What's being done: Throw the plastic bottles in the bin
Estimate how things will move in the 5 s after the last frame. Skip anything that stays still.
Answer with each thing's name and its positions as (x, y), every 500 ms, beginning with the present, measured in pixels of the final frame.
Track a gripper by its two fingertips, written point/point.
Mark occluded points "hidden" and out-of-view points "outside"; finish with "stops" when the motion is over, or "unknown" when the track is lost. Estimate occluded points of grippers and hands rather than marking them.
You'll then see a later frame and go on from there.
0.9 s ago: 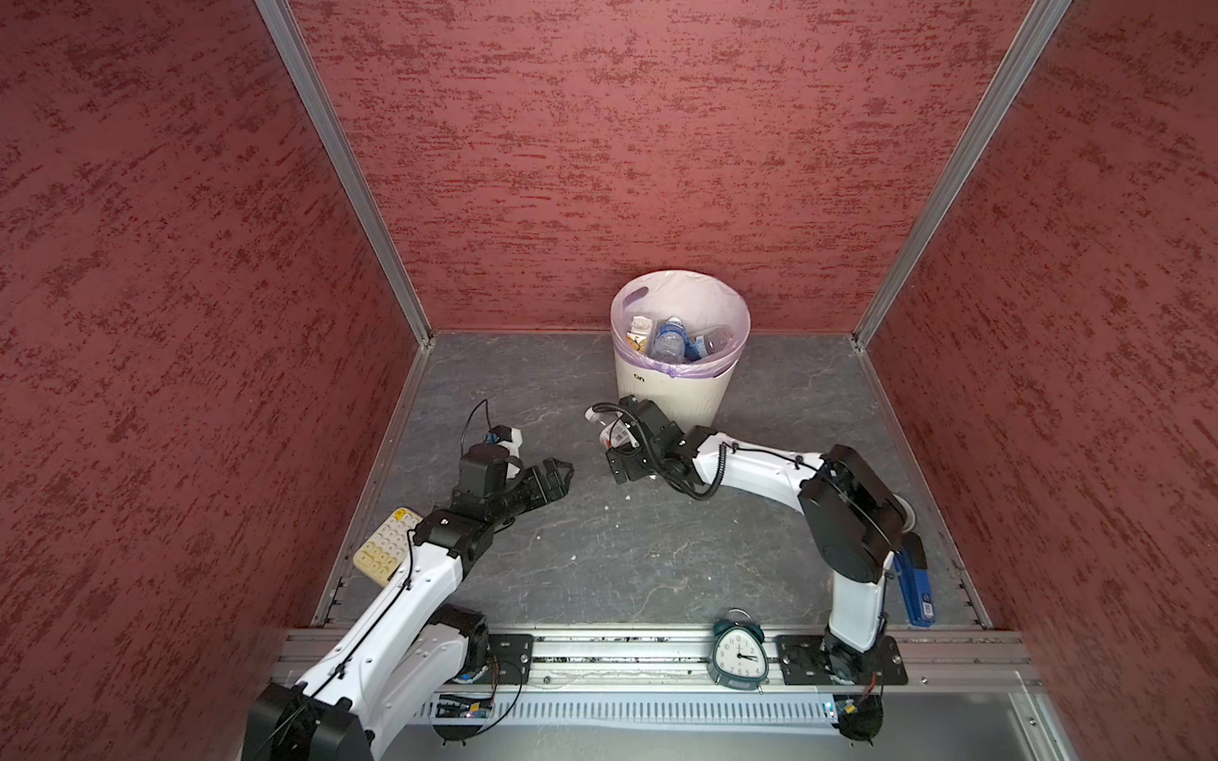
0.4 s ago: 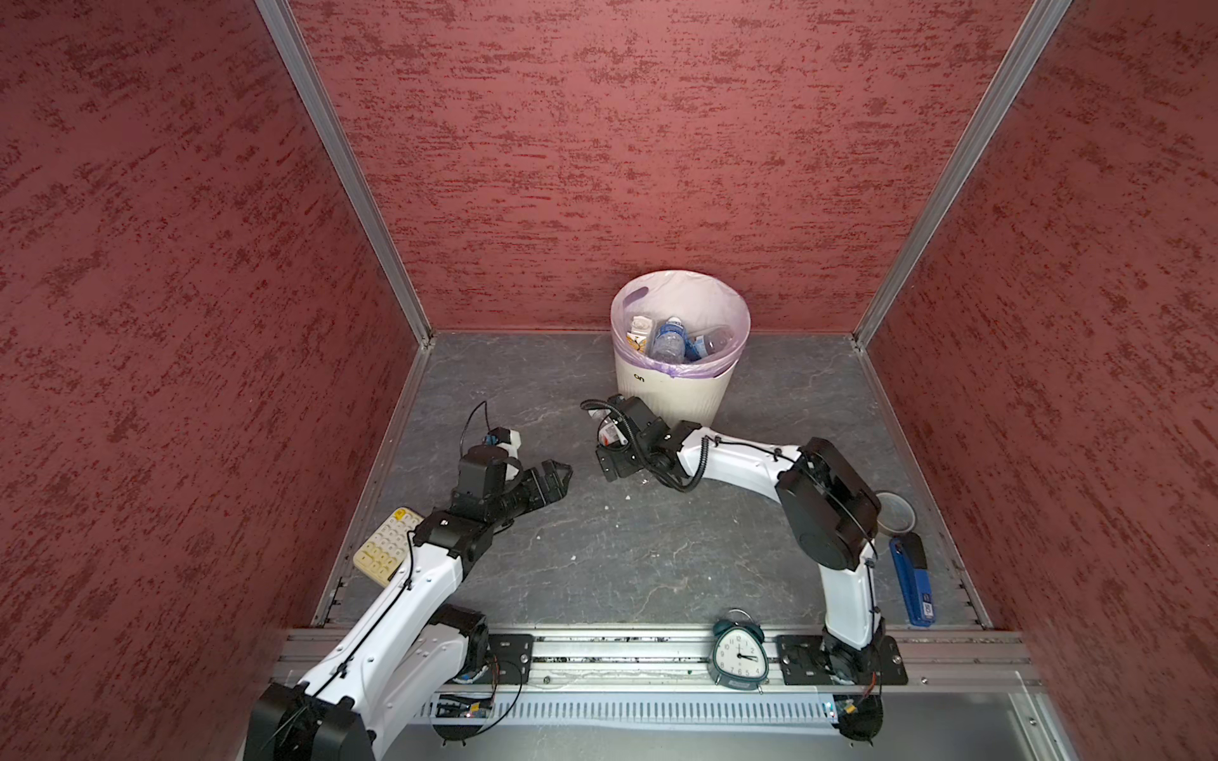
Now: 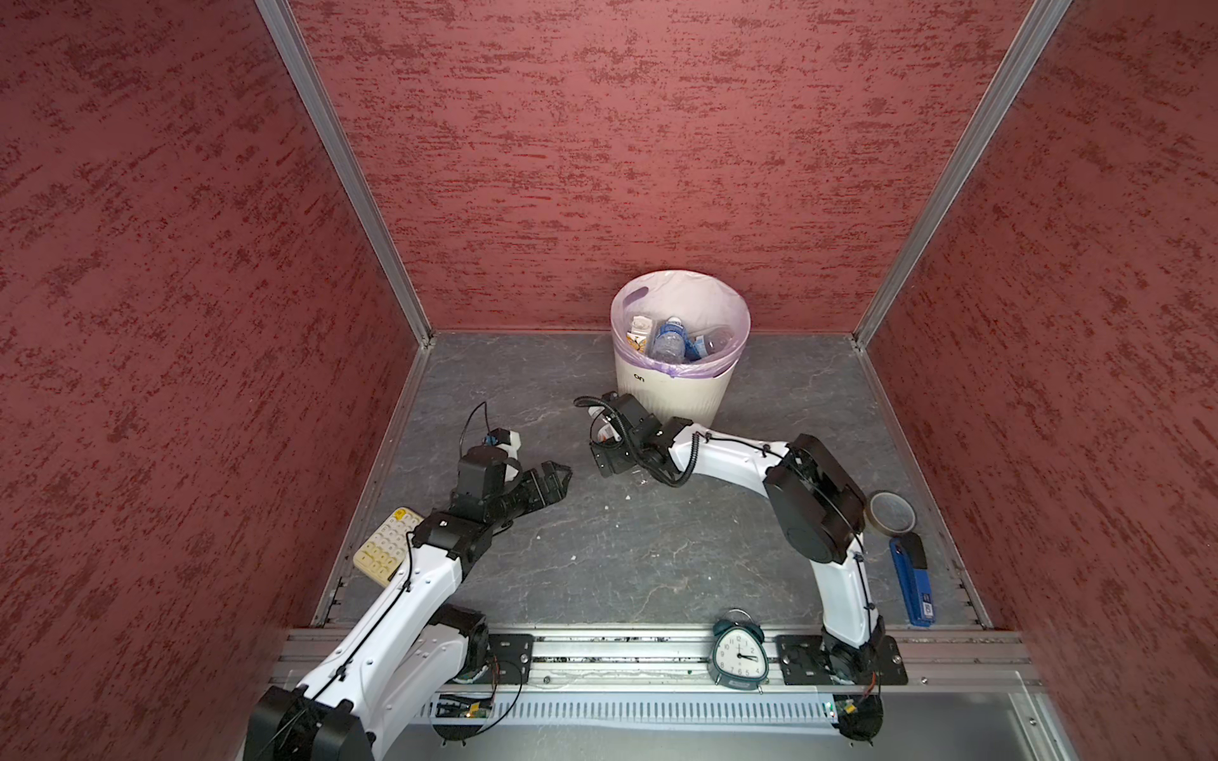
clear plastic bottle with red-white label: (615, 445) (615, 445) (615, 445) (617, 447) (620, 455) (657, 443) (702, 432) (725, 407) (713, 329) (689, 323) (691, 325)
robot's left gripper: (532, 486)/(570, 472) (531, 488)/(569, 474) (531, 488)/(569, 474) (531, 488)/(569, 474) (534, 484)/(572, 470) (565, 471)/(605, 467) (585, 465)/(626, 467) (595, 465)/(635, 472) (584, 467)/(625, 474) (569, 475)/(612, 480) (553, 455)/(596, 453)
robot's right gripper: (599, 456)/(636, 438) (602, 451)/(629, 437) (604, 454)/(630, 441) (613, 459)/(634, 448) (620, 469)/(642, 456) (652, 470)/(677, 456) (692, 463)/(719, 452) (710, 440)/(740, 431) (698, 283)/(747, 282) (691, 277)/(745, 276) (726, 291)/(783, 293)

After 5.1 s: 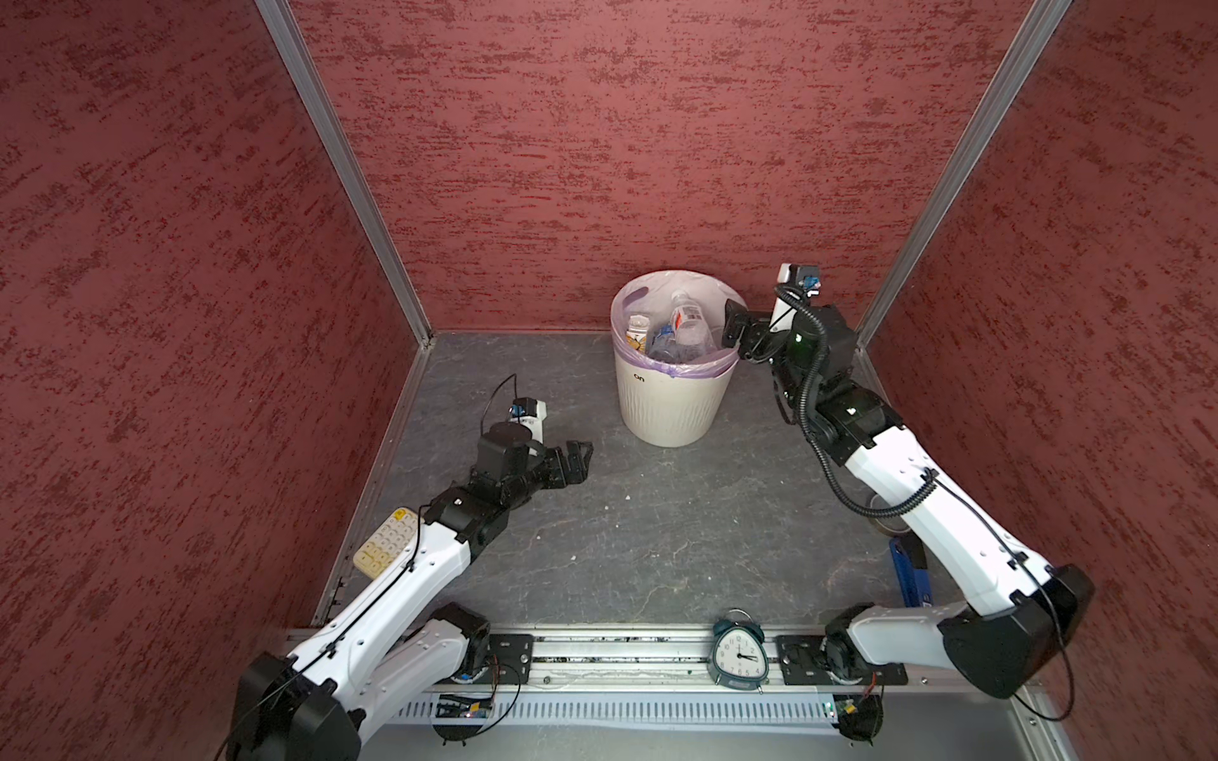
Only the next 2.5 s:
robot's left gripper: (548, 450)/(590, 447) (524, 420)/(564, 407) (490, 408)/(535, 404) (464, 425)/(508, 418) (479, 428)/(521, 426) (480, 423)/(523, 421)
robot's right gripper: (733, 301)/(788, 304) (792, 352)/(841, 369) (802, 415)/(850, 431) (797, 416)/(846, 426) (782, 419)/(830, 422) (795, 421)/(840, 426)

